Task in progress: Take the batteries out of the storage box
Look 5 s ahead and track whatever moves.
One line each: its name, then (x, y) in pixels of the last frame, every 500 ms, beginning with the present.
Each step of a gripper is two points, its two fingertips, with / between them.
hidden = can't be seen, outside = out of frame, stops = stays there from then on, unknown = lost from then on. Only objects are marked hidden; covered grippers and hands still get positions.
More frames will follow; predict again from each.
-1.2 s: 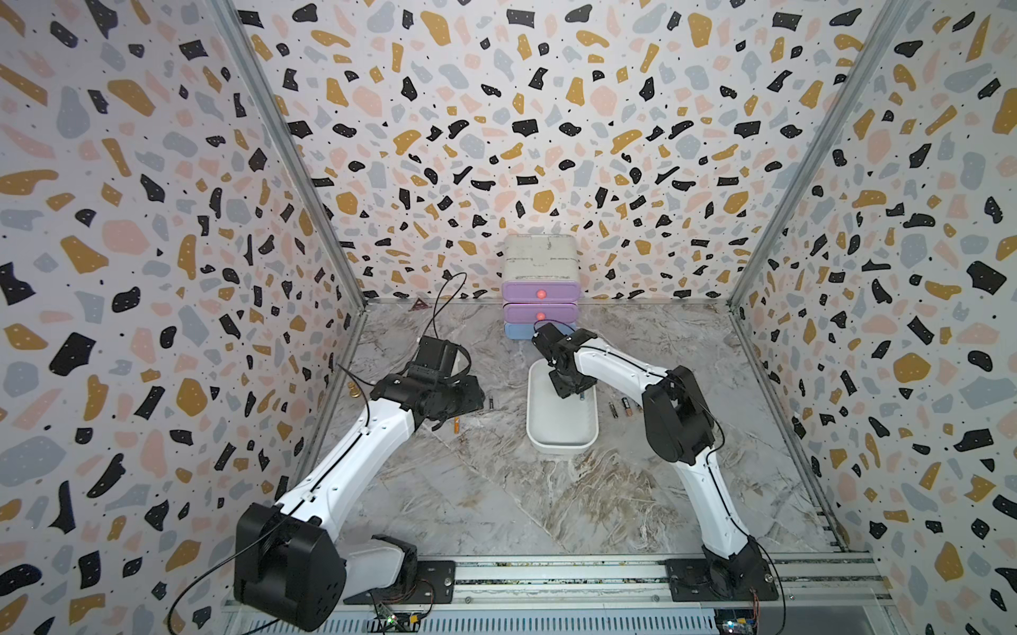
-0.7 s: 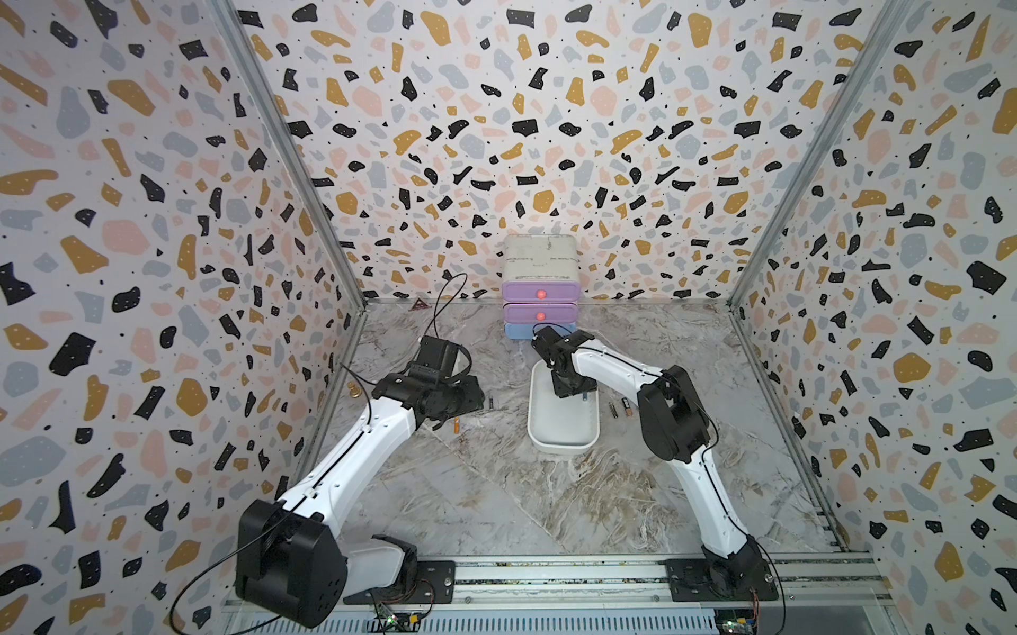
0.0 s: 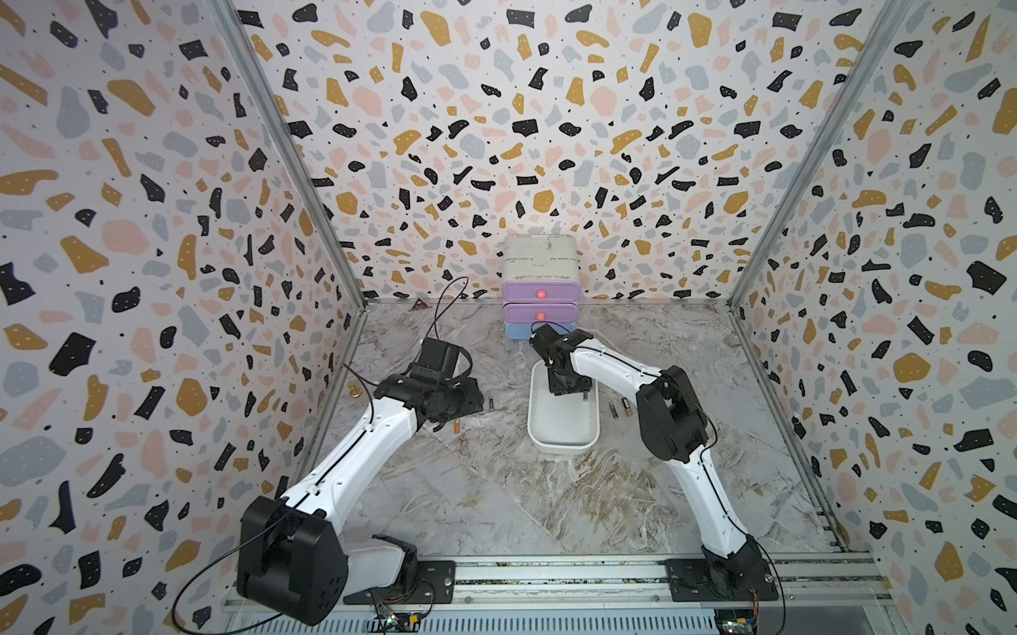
robot's left gripper: (462, 405)/(483, 399) (461, 405)/(482, 399) (461, 405)/(482, 399) (461, 406)/(482, 400) (461, 406)/(482, 400) (461, 406)/(483, 400) (477, 406)/(498, 402) (549, 388)/(571, 391) (570, 383)/(591, 385) (575, 388)/(594, 390) (582, 385)/(593, 386)
robot's right gripper: (566, 388)/(581, 386) (558, 392)/(572, 380) (563, 390)/(573, 375) (571, 391)/(578, 377) (570, 388)/(572, 386) (608, 366)/(611, 365) (677, 404)/(681, 404) (668, 409)/(680, 409) (677, 359)/(712, 363) stops

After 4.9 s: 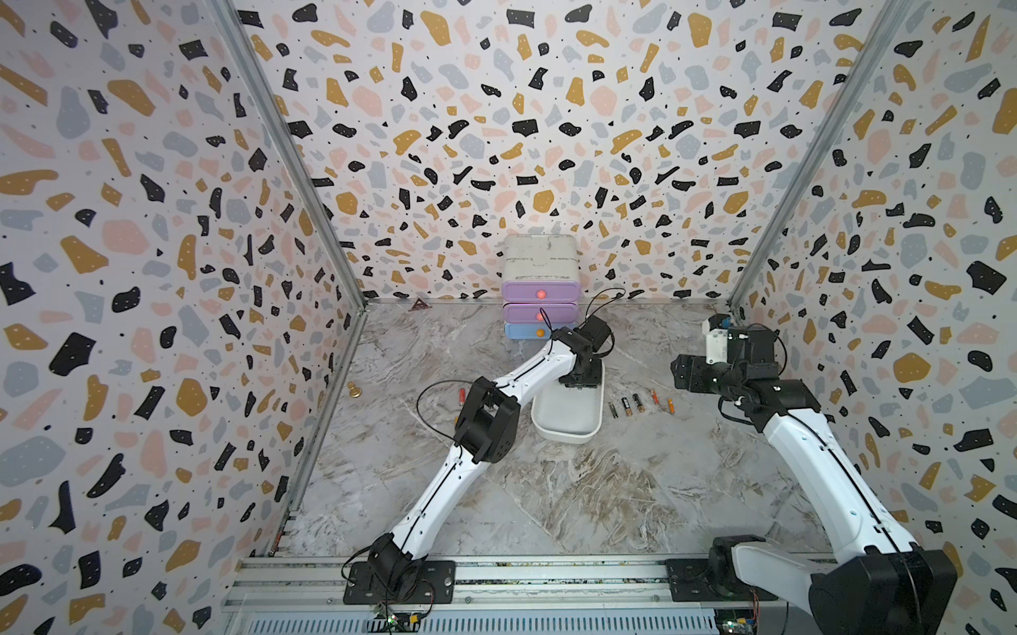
robot's left gripper: (582, 385)/(595, 385) (583, 385)/(586, 385) (578, 387)/(581, 387) (544, 372)/(547, 373) (478, 413)/(482, 413) (481, 425)/(484, 425) (467, 418)/(491, 418) (384, 374)/(434, 365) (390, 408)/(429, 402) (402, 403)/(444, 400) (386, 395)/(427, 387)
robot's right gripper: (672, 365)/(706, 368) (672, 363)/(706, 365) (670, 364)/(703, 367) (656, 370)/(688, 371) (639, 378)/(669, 377) (639, 379)/(669, 376) (646, 377)/(681, 374) (667, 383)/(709, 379) (667, 400)/(706, 397) stops

